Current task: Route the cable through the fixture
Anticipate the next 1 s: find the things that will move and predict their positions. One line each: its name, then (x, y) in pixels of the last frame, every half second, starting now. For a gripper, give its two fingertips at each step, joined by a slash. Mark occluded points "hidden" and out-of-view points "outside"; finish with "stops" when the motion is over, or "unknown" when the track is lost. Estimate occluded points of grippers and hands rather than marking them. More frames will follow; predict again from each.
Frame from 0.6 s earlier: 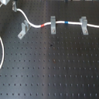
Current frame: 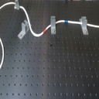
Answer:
white cable: (35, 34) (36, 39) (35, 40)
robot gripper: (18, 9)/(16, 8) (22, 16)/(20, 14) (20, 17)/(19, 15)

